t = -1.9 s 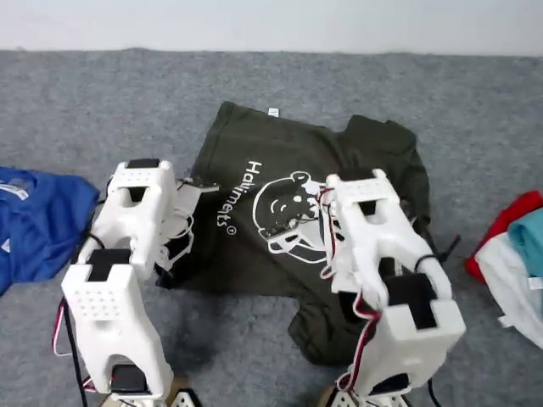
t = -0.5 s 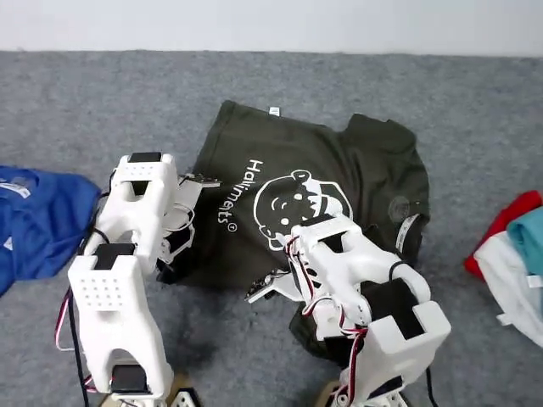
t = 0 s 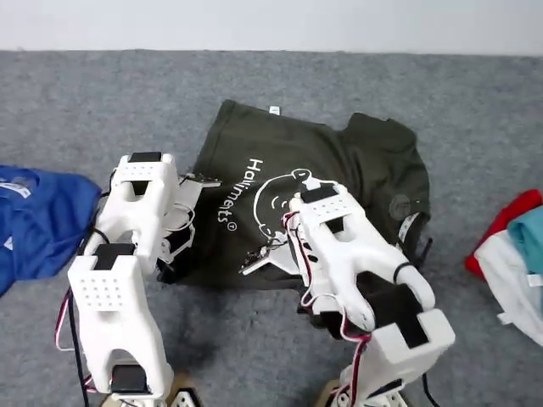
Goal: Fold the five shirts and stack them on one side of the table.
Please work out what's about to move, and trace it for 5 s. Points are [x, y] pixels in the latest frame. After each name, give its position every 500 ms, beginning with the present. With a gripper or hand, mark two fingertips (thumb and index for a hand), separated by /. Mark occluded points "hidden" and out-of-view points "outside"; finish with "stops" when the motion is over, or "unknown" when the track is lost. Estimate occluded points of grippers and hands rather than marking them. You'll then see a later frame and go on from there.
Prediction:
dark green printed T-shirt: [308, 219] [308, 219] [308, 219] [308, 219] [308, 219] [308, 219] [308, 220] [307, 222] [305, 226] [305, 220] [301, 201]
left gripper: [161, 276]/[167, 279] [161, 276]/[167, 279] [161, 276]/[167, 279] [161, 276]/[167, 279] [161, 276]/[167, 279] [161, 276]/[167, 279] [161, 276]/[167, 279] [161, 276]/[167, 279] [161, 276]/[167, 279] [160, 274]/[166, 276] [158, 228]/[164, 231]
right gripper: [327, 326]/[357, 297] [327, 323]/[353, 297] [339, 323]/[361, 297] [347, 321]/[371, 293] [339, 322]/[364, 295] [330, 325]/[348, 306] [326, 324]/[337, 315] [324, 323]/[330, 319] [325, 326]/[330, 323] [339, 297]/[344, 293] [355, 269]/[359, 265]

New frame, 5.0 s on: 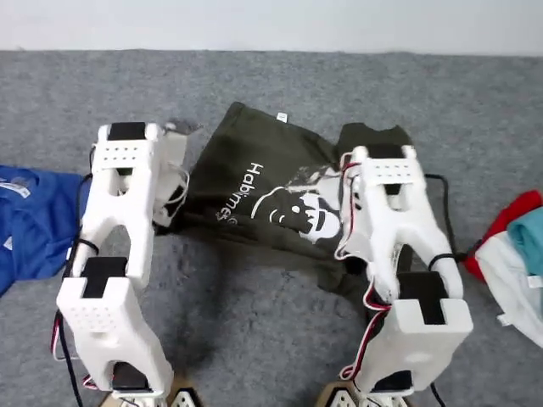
dark green printed T-shirt: [301, 201] [301, 185] [300, 178] [296, 175] [295, 174] [295, 175] [294, 174] [293, 174] [294, 174] [302, 174] [313, 175]
left gripper: [158, 228]/[164, 231] [181, 168]/[187, 169] [183, 128]/[189, 127] [143, 119]/[148, 117] [150, 123]/[160, 120] [143, 105]/[162, 101] [121, 110]/[140, 105] [97, 122]/[113, 116] [77, 131]/[92, 125] [77, 131]/[92, 125] [96, 151]/[113, 145]
right gripper: [355, 269]/[359, 265] [386, 217]/[391, 213] [405, 184]/[410, 180] [410, 174]/[415, 170] [395, 186]/[400, 182] [387, 184]/[393, 178] [379, 179]/[385, 174] [370, 175]/[375, 170] [368, 168]/[373, 164] [395, 150]/[400, 146] [428, 155]/[433, 152]

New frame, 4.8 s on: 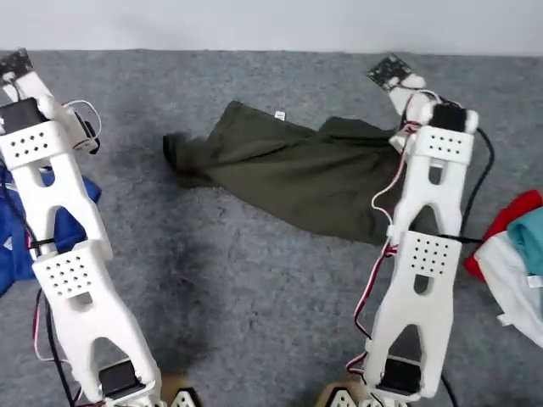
dark green printed T-shirt: [311, 175] [317, 176] [319, 176] [320, 176] [321, 176] [322, 176] [327, 175] [335, 173] [327, 173] [321, 172] [321, 172]
left gripper: [81, 154]/[98, 148] [117, 146]/[136, 141] [169, 146]/[191, 145] [194, 153]/[216, 154] [203, 158]/[220, 160] [214, 155]/[225, 156] [225, 120]/[231, 121] [249, 78]/[255, 79] [215, 85]/[226, 85] [174, 94]/[197, 92] [151, 125]/[175, 125]
right gripper: [422, 152]/[427, 148] [436, 160]/[441, 156] [438, 160]/[444, 156] [439, 165]/[449, 156] [439, 171]/[455, 158] [438, 173]/[457, 160] [443, 175]/[463, 161] [450, 177]/[470, 164] [440, 178]/[459, 164] [409, 194]/[429, 175] [392, 225]/[413, 202]
human hand: outside outside outside outside outside outside outside [147, 391]/[156, 400] [65, 376]/[79, 393] outside outside

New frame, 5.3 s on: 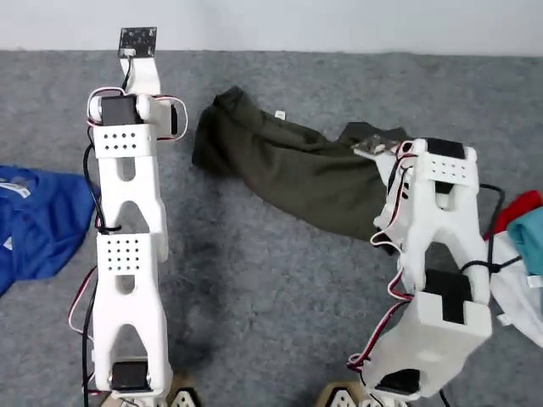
dark green printed T-shirt: [321, 172] [321, 175] [327, 187] [344, 199] [343, 200] [342, 200] [342, 200] [341, 199] [340, 199] [323, 205] [285, 220]
left gripper: [149, 126]/[173, 126] [152, 126]/[176, 126] [179, 158]/[204, 159] [205, 185]/[227, 187] [213, 173]/[231, 169] [204, 142]/[227, 139] [215, 177]/[237, 175] [213, 177]/[224, 175] [209, 170]/[215, 170] [184, 189]/[190, 189] [143, 229]/[149, 229]
right gripper: [391, 252]/[413, 228] [387, 251]/[395, 242] [405, 265]/[410, 260] [430, 273]/[435, 268] [430, 273]/[435, 268] [430, 273]/[435, 268] [430, 273]/[435, 268] [429, 273]/[435, 267] [428, 272]/[439, 260] [431, 269]/[450, 250] [439, 262]/[463, 239]

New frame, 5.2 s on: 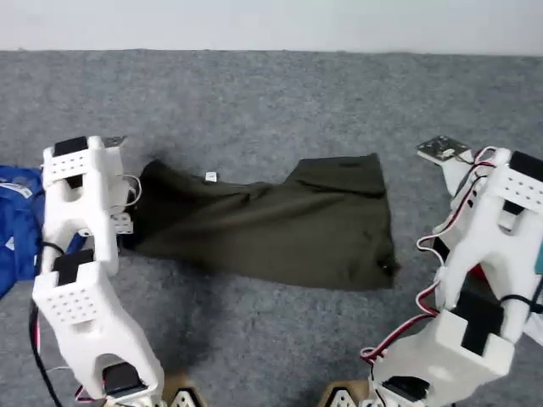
left gripper: [126, 245]/[133, 244] [131, 236]/[149, 224] [111, 234]/[135, 219] [95, 233]/[124, 215] [96, 235]/[126, 217] [96, 241]/[129, 222] [96, 241]/[130, 223] [95, 249]/[132, 230] [94, 254]/[132, 235] stops
right gripper: [442, 259]/[467, 234] [420, 248]/[448, 223] [393, 211]/[415, 190] [371, 182]/[387, 165] [370, 178]/[378, 169] [377, 166]/[382, 162] [381, 180]/[386, 176] [353, 231]/[359, 227] [355, 247]/[366, 231] [361, 220]/[378, 199] [359, 189]/[378, 173]

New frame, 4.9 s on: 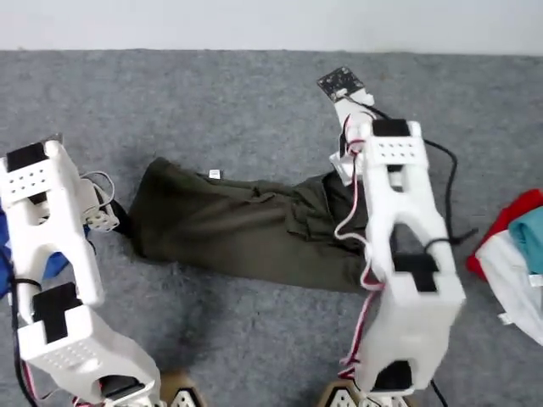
dark green printed T-shirt: [266, 229] [265, 230] [264, 232] [264, 234] [263, 237] [267, 238] [281, 240] [307, 240] [323, 242] [321, 243] [319, 244]
left gripper: [94, 254]/[132, 235] [94, 254]/[132, 235] [106, 248]/[143, 231] [118, 243]/[154, 228] [131, 238]/[165, 225] [142, 239]/[162, 238] [180, 233]/[188, 235] [283, 231]/[289, 235] [359, 239]/[367, 246] [276, 228]/[298, 231] [210, 219]/[243, 219]
right gripper: [362, 188]/[383, 171] [346, 194]/[360, 181] [362, 209]/[380, 192] [378, 224]/[399, 204] [394, 238]/[419, 216] [432, 245]/[460, 221] [461, 271]/[488, 246] [488, 288]/[513, 265] [491, 297]/[520, 280] [422, 269]/[451, 256] [367, 248]/[395, 237]

